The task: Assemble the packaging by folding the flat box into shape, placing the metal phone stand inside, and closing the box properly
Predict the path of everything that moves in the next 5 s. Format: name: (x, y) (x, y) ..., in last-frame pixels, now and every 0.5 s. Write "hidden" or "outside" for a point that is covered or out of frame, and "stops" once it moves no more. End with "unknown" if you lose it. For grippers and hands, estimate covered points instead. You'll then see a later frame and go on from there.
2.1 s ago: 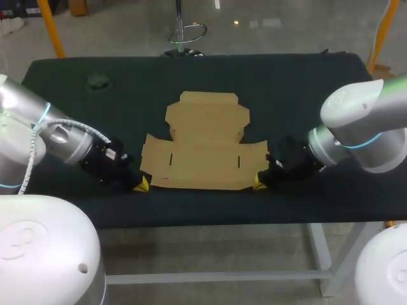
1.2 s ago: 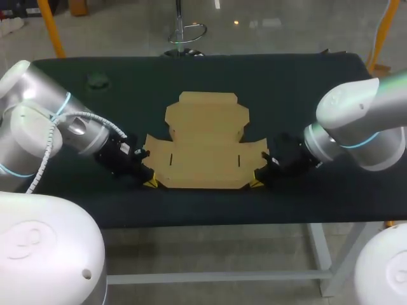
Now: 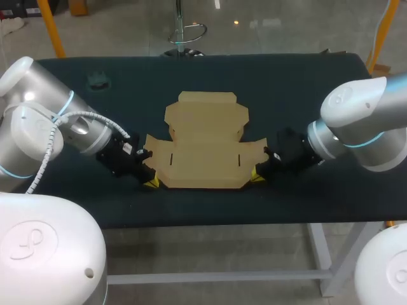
robot's left gripper: (154, 182) (155, 179) (160, 176) (165, 177) (169, 176) (173, 177) (173, 181) (175, 185) (178, 184) (172, 173) (164, 164)
robot's right gripper: (256, 178) (252, 175) (250, 174) (245, 173) (240, 175) (240, 178) (238, 181) (236, 184) (236, 181) (248, 172) (265, 159)

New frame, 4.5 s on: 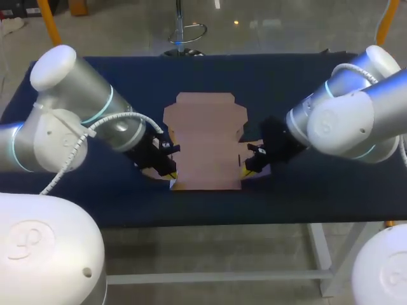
robot's left gripper: (172, 173) (164, 164) (155, 151) (145, 138) (143, 133) (145, 117) (144, 106) (143, 102) (142, 101) (137, 102) (132, 102)
robot's right gripper: (248, 172) (265, 159) (283, 141) (288, 133) (291, 128) (287, 115) (276, 111) (271, 109) (262, 109) (253, 108) (247, 108)

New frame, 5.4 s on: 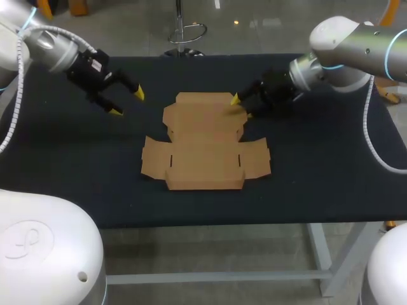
brown cardboard box: (206, 144) (205, 144) (204, 141) (205, 138) (206, 136) (206, 134) (206, 129) (204, 125) (202, 121) (201, 118) (199, 115)
robot's left gripper: (129, 103) (127, 104) (128, 106) (132, 102) (131, 104) (134, 99) (144, 94) (155, 91) (159, 88) (165, 88) (172, 85)
robot's right gripper: (240, 110) (238, 112) (236, 110) (239, 102) (242, 103) (242, 96) (244, 92) (242, 88) (240, 85) (240, 82) (238, 80)

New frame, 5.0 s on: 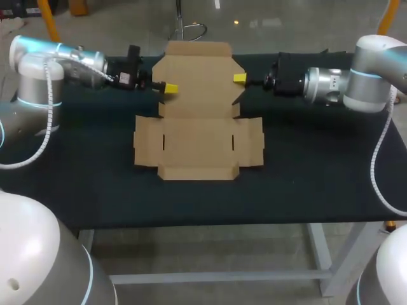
brown cardboard box: (199, 115) (198, 114) (197, 113) (196, 111) (196, 110) (197, 107) (200, 101) (203, 96) (206, 92) (208, 90) (208, 89)
robot's left gripper: (172, 85) (176, 84) (177, 84) (177, 84) (177, 83) (178, 78) (181, 72) (184, 64) (186, 61) stops
robot's right gripper: (238, 80) (237, 78) (236, 78) (236, 78) (237, 78) (252, 77) (266, 81) (279, 87) (289, 96) (291, 98) (292, 102)

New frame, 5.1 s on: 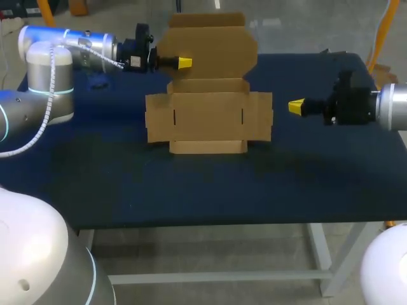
brown cardboard box: (209, 89) (213, 86) (216, 81) (216, 86) (215, 88) (215, 89) (214, 90) (214, 93) (212, 97) stops
robot's left gripper: (186, 61) (192, 59) (192, 58) (193, 61) (192, 65) (192, 65) (191, 67) (191, 72) (189, 77) stops
robot's right gripper: (294, 105) (297, 118) (295, 129) (289, 138) (282, 142) (272, 143) (266, 148) (265, 148) (249, 159) (246, 160) (230, 156)

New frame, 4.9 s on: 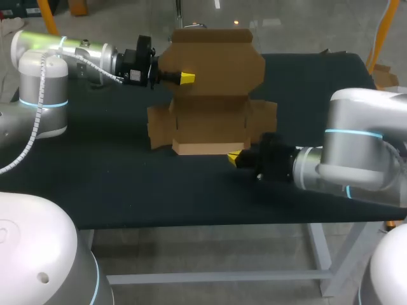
brown cardboard box: (212, 97) (212, 97) (212, 97) (212, 97) (212, 97) (212, 99) (212, 104) (213, 108) (213, 111) (213, 113) (213, 114)
robot's left gripper: (189, 77) (189, 77) (189, 77) (189, 77) (189, 77) (189, 77) (192, 84) (191, 93) (191, 98) (191, 101) (191, 103)
robot's right gripper: (234, 156) (220, 154) (212, 150) stops

